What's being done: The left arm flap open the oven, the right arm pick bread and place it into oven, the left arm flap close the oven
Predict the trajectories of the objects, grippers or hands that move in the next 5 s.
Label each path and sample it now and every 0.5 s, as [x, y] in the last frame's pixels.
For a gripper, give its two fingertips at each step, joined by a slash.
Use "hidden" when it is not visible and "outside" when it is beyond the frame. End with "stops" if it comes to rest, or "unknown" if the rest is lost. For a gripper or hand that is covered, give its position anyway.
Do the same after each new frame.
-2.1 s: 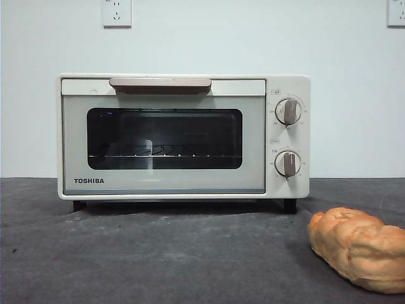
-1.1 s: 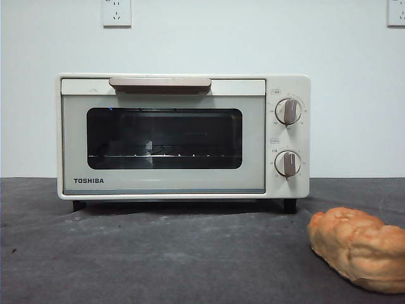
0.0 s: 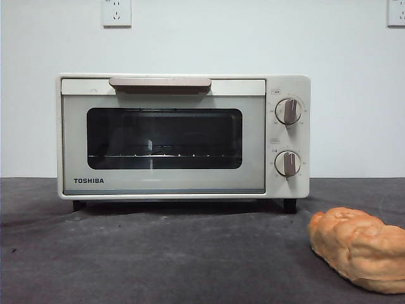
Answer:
golden bread loaf: [363, 250] [363, 250] [363, 250] [363, 250] [363, 250] [364, 243] [359, 189] [359, 72] [360, 60] stops
left gripper: outside outside outside outside outside outside outside [96, 17]/[100, 12] [142, 60]/[146, 56] [158, 79]/[162, 77] [160, 92]/[164, 89]
right gripper: outside outside outside [369, 113]/[401, 120] [317, 211]/[379, 216] [318, 241]/[371, 237] [321, 186]/[370, 184] [323, 71]/[370, 66] [325, 59]/[373, 53] stops

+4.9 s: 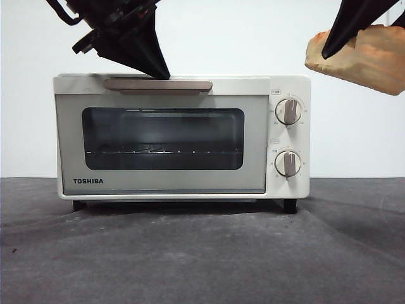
golden bread loaf: [359, 59] [359, 59] [356, 59] [313, 69] [227, 113] [189, 137] [192, 148] stops
oven door with glass window: [163, 135] [155, 157] [156, 207] stops
left gripper: [165, 80]/[169, 77] [141, 139]/[148, 135] [142, 132]/[150, 129] outside outside outside outside outside outside outside outside
right gripper: [324, 58]/[373, 52] [324, 58]/[373, 52] [320, 57]/[369, 52] [278, 64]/[326, 69] [202, 105]/[242, 112] [169, 132]/[206, 137] [171, 141]/[211, 148] [171, 113]/[219, 125] [186, 44]/[238, 65] [223, 14]/[274, 42] [241, 13]/[291, 47]

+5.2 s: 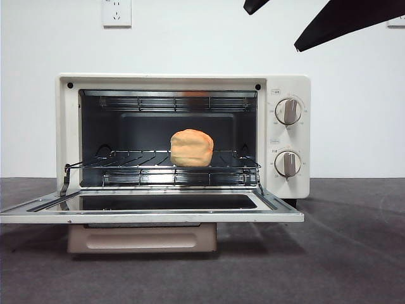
golden bread loaf: [192, 148] [192, 148] [192, 148] [192, 148] [192, 148] [192, 148] [194, 147] [198, 143] [198, 140] [196, 137] [196, 141]
oven door with glass window: [156, 208] [156, 208] [156, 208] [156, 208] [156, 208] [156, 208] [159, 207] [162, 194] [163, 165] [165, 135] [166, 136]
left gripper: outside outside [28, 125]/[33, 121] [15, 170]/[20, 165] [17, 207]/[23, 202] [23, 225]/[29, 221] [28, 228]/[34, 223] [41, 216]/[46, 211] [53, 189]/[57, 183] [64, 159]/[67, 154] [65, 128]/[68, 124]
right gripper: [248, 13]/[297, 49] [246, 10]/[296, 49] [254, 12]/[303, 52] [259, 14]/[308, 54] [259, 13]/[308, 54] [259, 13]/[308, 54] [259, 13]/[308, 54] [257, 11]/[307, 53] [257, 10]/[307, 53] [256, 10]/[307, 54] [259, 14]/[311, 54]

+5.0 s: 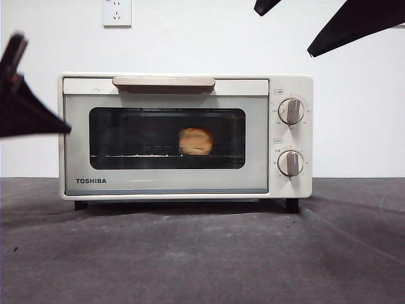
left gripper: [68, 132]/[70, 129] [13, 31]/[18, 25] outside outside outside outside outside outside outside outside outside
right gripper: [259, 14]/[311, 54] [258, 13]/[309, 45] [245, 1]/[292, 28] [237, 0]/[282, 18] [235, 0]/[280, 16] [235, 0]/[280, 16] [235, 0]/[280, 16] [235, 0]/[280, 16] [235, 0]/[280, 16] [235, 0]/[280, 16] [243, 0]/[287, 13]

